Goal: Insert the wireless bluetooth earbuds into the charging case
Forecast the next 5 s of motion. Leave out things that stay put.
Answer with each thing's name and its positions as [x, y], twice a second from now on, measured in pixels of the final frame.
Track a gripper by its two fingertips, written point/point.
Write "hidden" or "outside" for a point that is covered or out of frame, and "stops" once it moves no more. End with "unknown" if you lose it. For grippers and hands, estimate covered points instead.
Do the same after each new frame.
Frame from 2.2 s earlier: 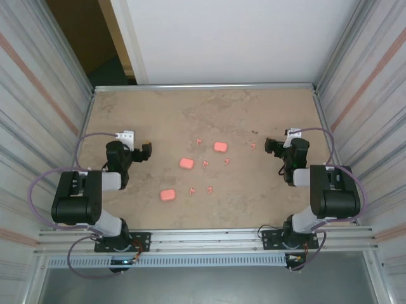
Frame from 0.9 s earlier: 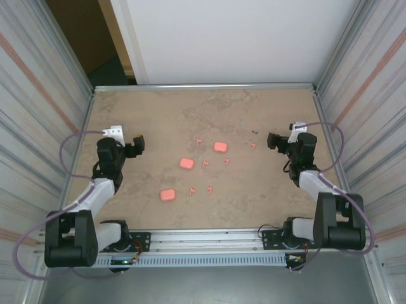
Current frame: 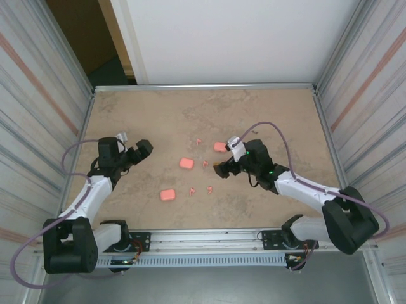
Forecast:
pink charging case: [187, 163] [187, 163] [187, 163] [186, 164] [185, 164] [184, 162] [183, 157] [183, 153] [184, 153] [184, 151] [183, 146]
robot's left gripper: [136, 156]/[150, 146] [137, 157]/[151, 147] [137, 157]/[151, 147] [137, 158]/[151, 148] [137, 159]/[151, 148] [137, 156]/[151, 146] [146, 153]/[158, 145] [170, 155]/[177, 150] [180, 154]/[184, 152] [183, 154]/[185, 153] [182, 149]/[183, 148]
robot's right gripper: [215, 163]/[231, 149] [195, 166]/[207, 150] [187, 171]/[196, 154] [185, 174]/[192, 158] [187, 173]/[192, 161] [188, 170]/[191, 163] [188, 164]/[191, 157] [186, 159]/[188, 151] [187, 159]/[190, 151] [187, 159]/[189, 151] [190, 160]/[197, 144]

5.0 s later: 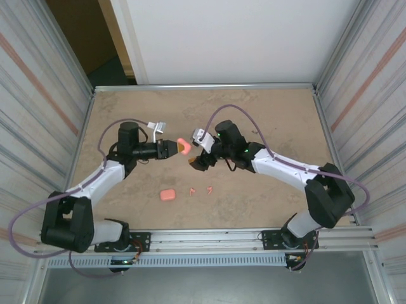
pink charging case: [183, 146] [180, 139] [177, 131] [177, 128] [177, 127] [177, 126] [177, 126] [174, 127] [168, 128] stops
robot's left gripper: [182, 149]/[184, 149] [179, 137]/[181, 140] [176, 131]/[178, 135] [177, 129]/[179, 133] [177, 129]/[179, 133] [177, 127]/[179, 132] [179, 129]/[180, 134] [173, 129]/[176, 134] [168, 132]/[170, 136] stops
robot's right gripper: [190, 160]/[197, 144] [198, 148]/[209, 134] [197, 135]/[204, 121] [189, 132]/[195, 117] [184, 129]/[189, 115] [184, 126]/[189, 113] [185, 119]/[190, 107] [193, 123]/[200, 110] [211, 134]/[221, 130] [209, 155]/[226, 153] [199, 159]/[216, 154]

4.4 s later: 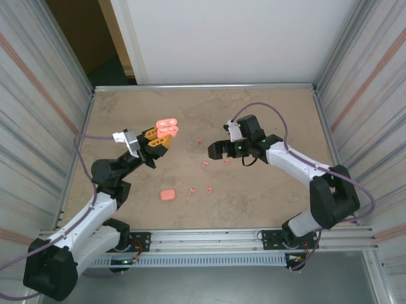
pink earbud: [206, 164] hidden hidden hidden hidden hidden hidden hidden hidden hidden [204, 128]
robot's right gripper: [209, 152]/[226, 150] [200, 158]/[217, 153] [197, 162]/[210, 157] [195, 165]/[206, 160] [197, 166]/[205, 161] [199, 166]/[205, 163] [201, 165]/[205, 164] [203, 166]/[205, 164] [203, 150]/[205, 148] [206, 134]/[209, 132] [207, 127]/[210, 125]

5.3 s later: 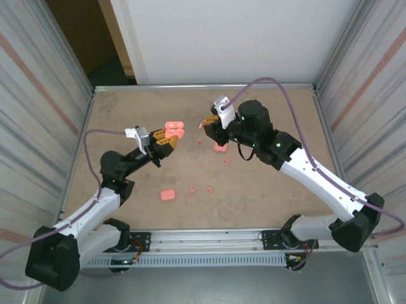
pink earbud: [202, 125] [193, 125] [185, 125] [176, 125] [174, 126] [172, 127] [172, 129] stops
robot's right gripper: [204, 123]/[207, 120] [195, 120]/[198, 117] [184, 119]/[187, 115] [178, 123]/[181, 119] [176, 124]/[179, 120] [174, 125]/[176, 121] [174, 128]/[176, 124] [172, 130]/[175, 125] [170, 137]/[175, 127] [174, 133]/[186, 113] [191, 125]/[209, 106]

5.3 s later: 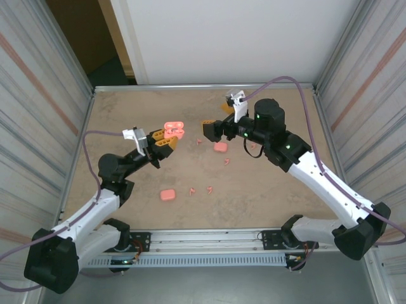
pink earbud: [210, 190] [210, 190] [210, 190] [210, 190] [210, 190] [210, 190] [210, 190] [210, 190] [210, 190] hidden [213, 154]
robot's right gripper: [202, 122]/[221, 107] [210, 131]/[229, 123] [216, 148]/[232, 146] [211, 166]/[224, 167] [211, 181]/[221, 181] [209, 185]/[218, 186] [208, 189]/[215, 189] [207, 188]/[213, 188] [208, 189]/[211, 189] [209, 182]/[212, 182] [213, 163]/[215, 161]

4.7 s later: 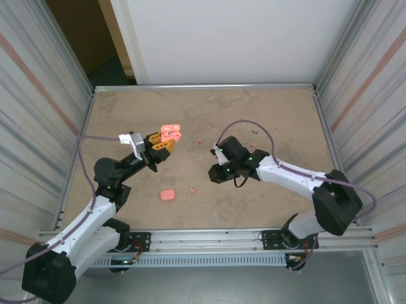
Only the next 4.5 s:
pink charging case: [171, 134] [173, 133] [175, 133] [177, 134] stops
pink earbud: [166, 135] [169, 134] [171, 135] [173, 135] stops
pink earbud: hidden [213, 154] [208, 137] [202, 125] [194, 126] [190, 128] [188, 130] [186, 132] [184, 134] [183, 134]
robot's left gripper: [171, 137]/[173, 141] [173, 136]/[175, 140] [175, 137]/[178, 141] [177, 137]/[179, 141] stops
robot's right gripper: [211, 176]/[213, 175] [213, 155]/[215, 154] [211, 136]/[213, 134] [203, 125]/[205, 123] [196, 126]/[197, 123] [191, 129]/[192, 126] [190, 130]/[191, 128] [188, 133]/[189, 130] [187, 134]/[188, 131] [184, 140]/[188, 129]

